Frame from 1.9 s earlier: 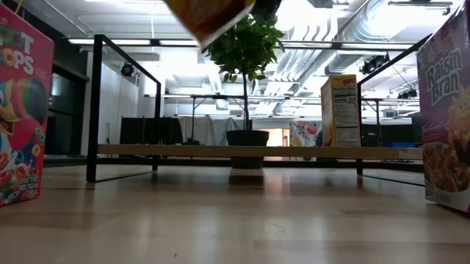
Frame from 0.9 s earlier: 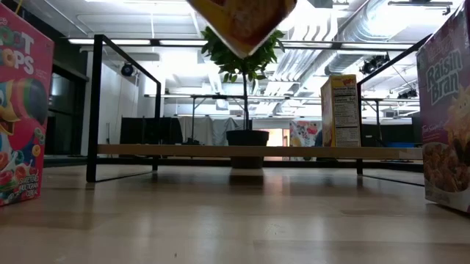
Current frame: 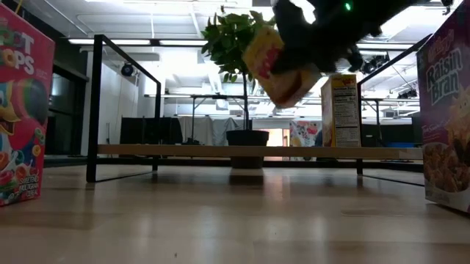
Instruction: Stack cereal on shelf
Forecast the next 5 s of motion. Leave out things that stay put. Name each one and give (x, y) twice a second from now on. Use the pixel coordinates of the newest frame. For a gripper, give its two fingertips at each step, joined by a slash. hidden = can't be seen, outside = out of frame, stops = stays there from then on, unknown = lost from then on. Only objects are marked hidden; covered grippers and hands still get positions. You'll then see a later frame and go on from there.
yellow Corn Pops box: (282, 66) (278, 58) (273, 61) (281, 78) (292, 96) (297, 107) (300, 104) (302, 103) stops
robot's right gripper: (272, 72)/(283, 75) (267, 79)/(279, 84) (271, 64)/(283, 72) (268, 79)/(283, 82) (280, 103)/(295, 107) (280, 118)/(297, 119) (282, 119)/(300, 120) (283, 120)/(303, 121) (293, 132)/(322, 128) (312, 115)/(338, 111) (298, 52)/(321, 60)

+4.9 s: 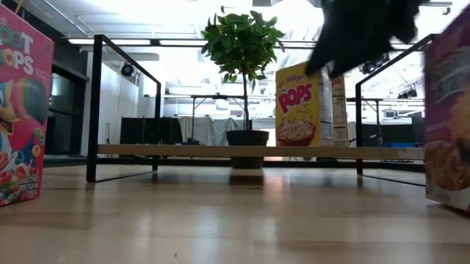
yellow Corn Pops box: (304, 103) (304, 103) (304, 103) (303, 103) (297, 103) (294, 104) (295, 104) (308, 106) (318, 107) (324, 107) (324, 107)
robot's right gripper: (308, 77)/(330, 80) outside (281, 69)/(282, 69) (294, 79)/(294, 79) (284, 75)/(284, 75) (239, 59)/(239, 59) (248, 78)/(248, 78) (269, 89)/(269, 89) (279, 92)/(279, 92) (285, 82)/(285, 82) (329, 64)/(329, 64)

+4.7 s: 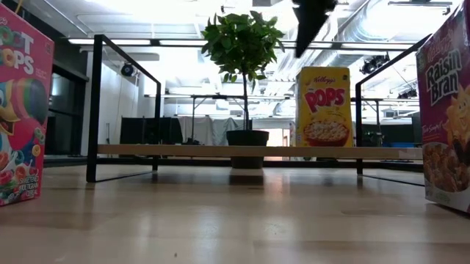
yellow Corn Pops box: (324, 107) (324, 107) (324, 107) (327, 107) (338, 108) stops
wooden shelf with black frame: (262, 132) (262, 132) (262, 132) (267, 132) (281, 132) stops
robot's right gripper: (295, 61)/(295, 61) (332, 72)/(332, 72) (338, 75)/(338, 75) (363, 78)/(363, 78) (369, 83)/(369, 83) (362, 85)/(362, 85) (361, 95)/(361, 95) (347, 97)/(347, 97) (332, 99)/(332, 99) (319, 96)/(319, 96) (331, 75)/(331, 75)

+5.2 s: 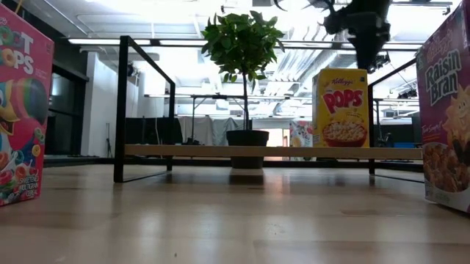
robot's right gripper: (358, 77)/(358, 77) (358, 82)/(358, 82) (365, 84)/(365, 84) (361, 89)/(361, 89) (358, 92)/(358, 92) (350, 92)/(350, 92) (361, 91)/(361, 91) (354, 60)/(354, 60) outside outside outside

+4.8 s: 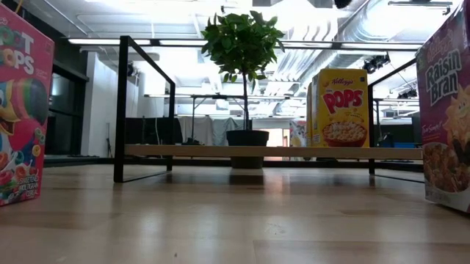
robot's right gripper: outside outside outside outside outside outside outside outside outside outside (277, 52)/(277, 55)

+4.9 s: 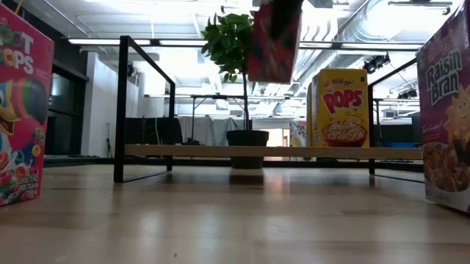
red Froot Loops box: (274, 44) (275, 98) (274, 106) (277, 111) stops
robot's right gripper: (274, 37)/(275, 40) (274, 93)/(271, 93) (273, 107)/(271, 106) (277, 107)/(275, 107) (276, 108)/(273, 106) (277, 107)/(274, 106) (267, 58)/(268, 63) outside outside outside outside/(339, 9)

